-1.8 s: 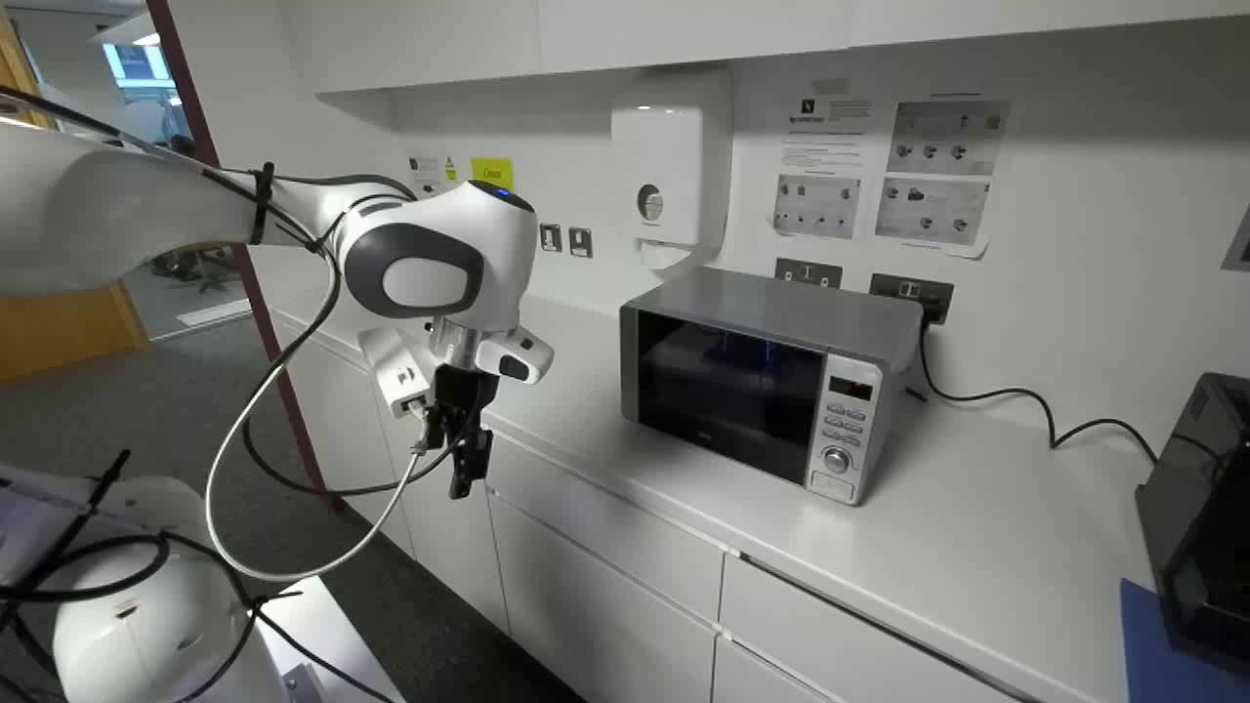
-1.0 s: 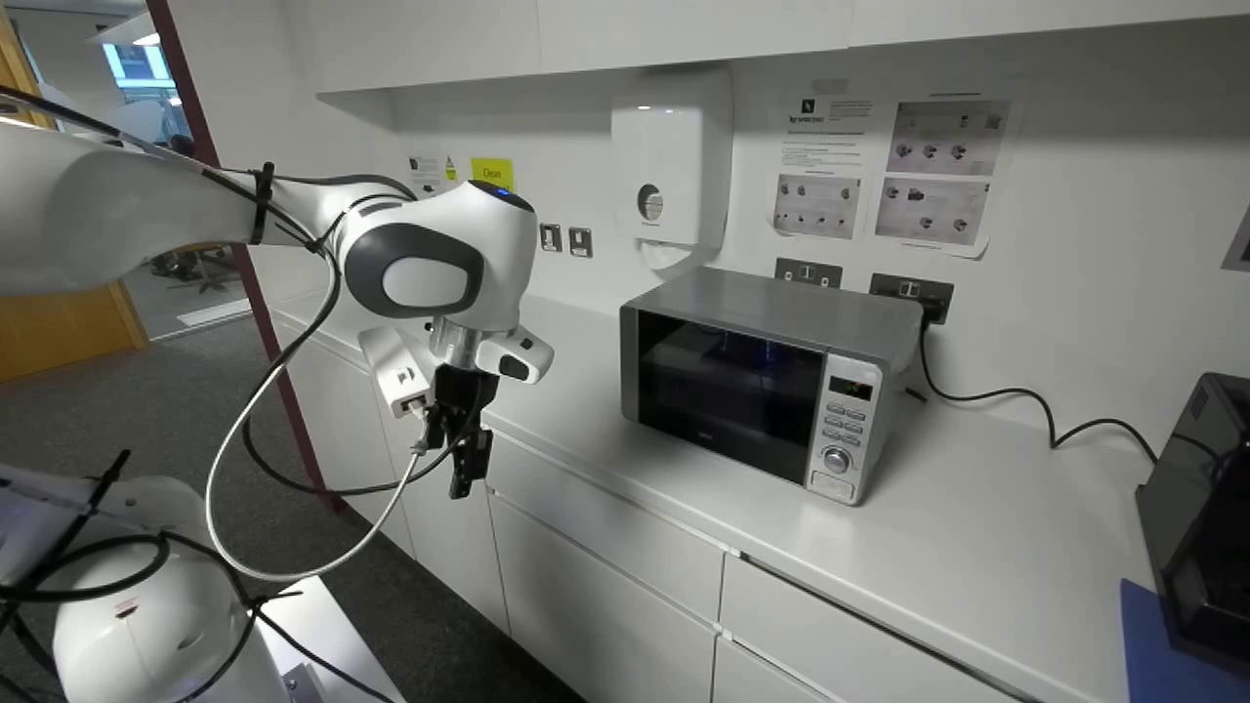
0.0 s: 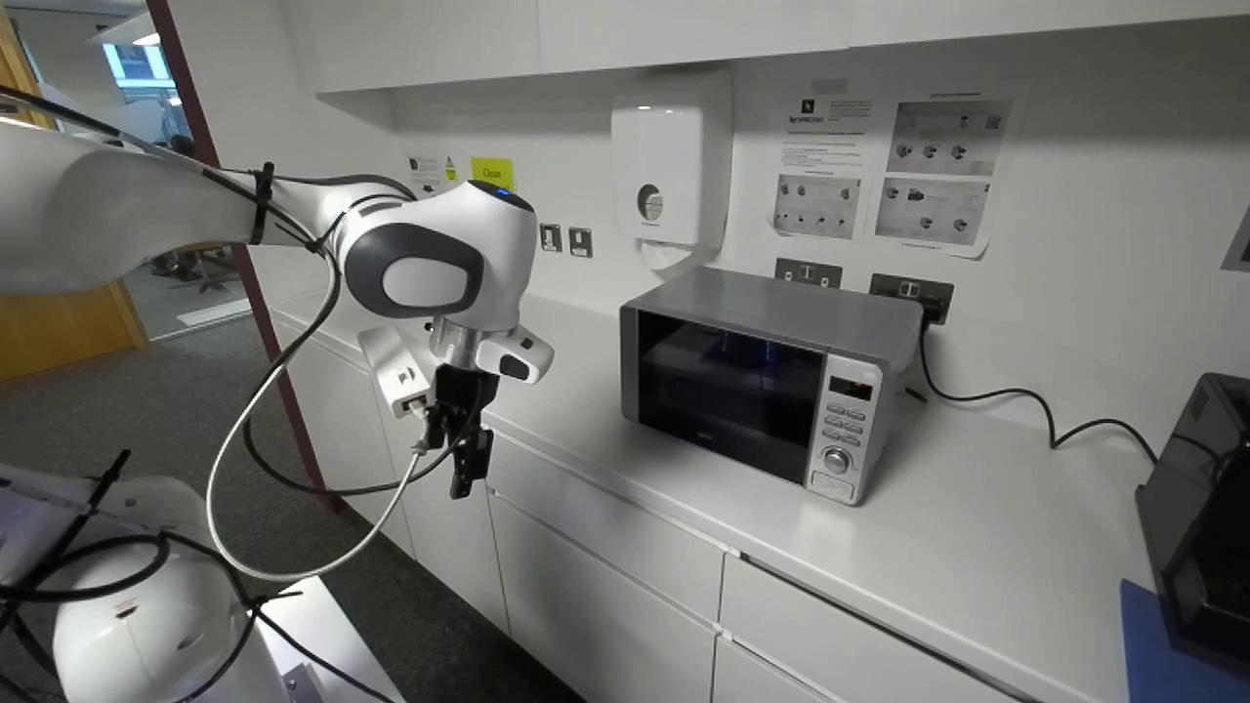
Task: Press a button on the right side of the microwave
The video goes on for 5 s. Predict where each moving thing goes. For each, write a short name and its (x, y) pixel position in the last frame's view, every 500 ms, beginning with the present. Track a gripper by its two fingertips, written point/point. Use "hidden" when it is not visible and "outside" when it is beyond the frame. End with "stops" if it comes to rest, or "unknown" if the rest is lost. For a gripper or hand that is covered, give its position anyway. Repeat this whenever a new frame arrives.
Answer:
gripper: (461, 495)/(437, 451) (519, 487)/(495, 441) (553, 470)/(542, 411) (571, 458)/(565, 397) (592, 448)/(593, 385) (666, 447)/(680, 381) (742, 446)/(769, 378) (764, 470)/(793, 402) (771, 473)/(803, 407) (815, 455)/(836, 404) (833, 467)/(836, 455)

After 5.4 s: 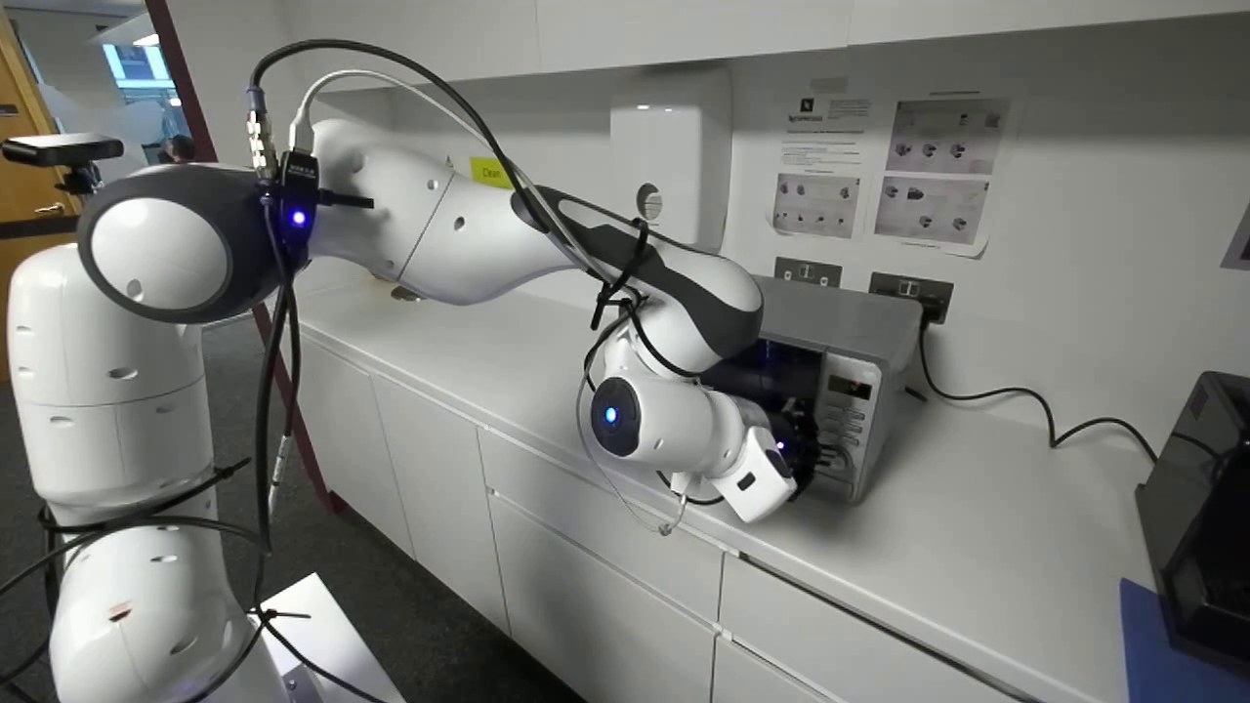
gripper: (827, 458)/(827, 458) (826, 435)/(826, 435) (824, 437)/(824, 437) (833, 434)/(833, 434) (839, 435)/(839, 435) (837, 438)/(837, 438) (837, 428)/(837, 428) (837, 424)/(837, 424) (827, 435)/(827, 435) stops

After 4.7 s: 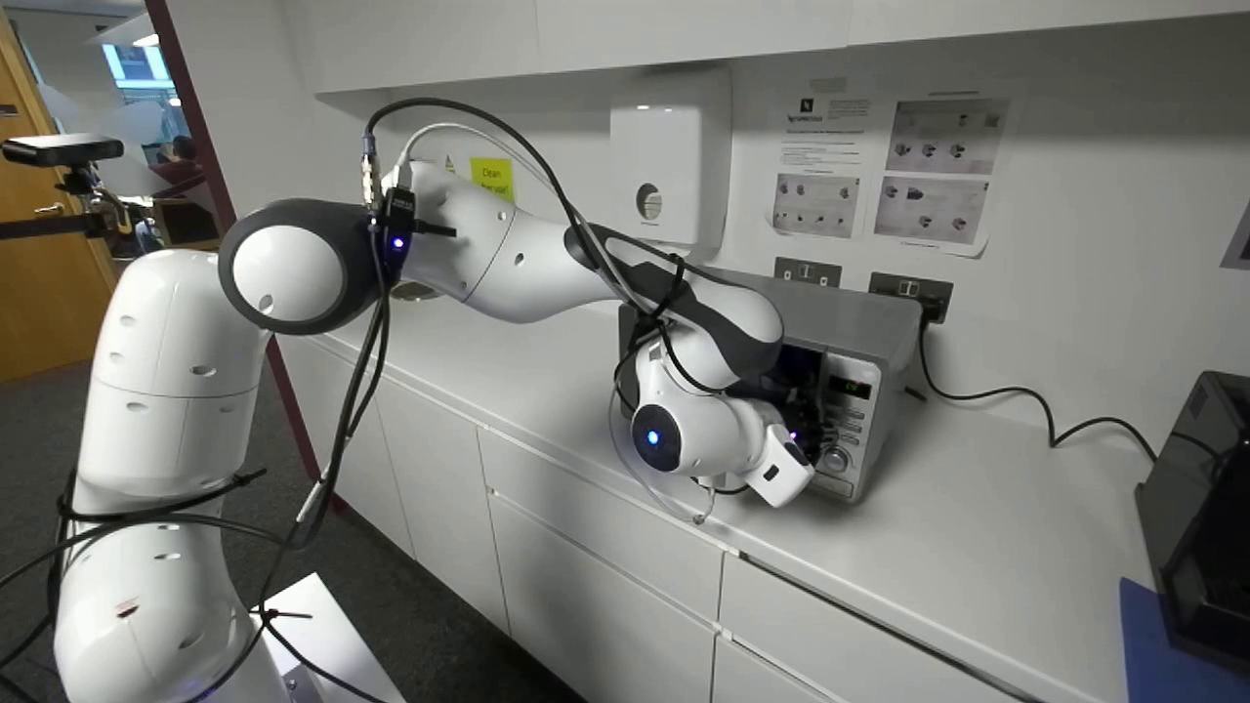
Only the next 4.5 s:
gripper: (827, 434)/(827, 434) (828, 434)/(828, 434) (827, 434)/(827, 434) (827, 434)/(827, 434) (826, 431)/(826, 431) (827, 430)/(827, 430) (836, 425)/(836, 425) (836, 428)/(836, 428) (769, 520)/(769, 520) (679, 608)/(679, 608)

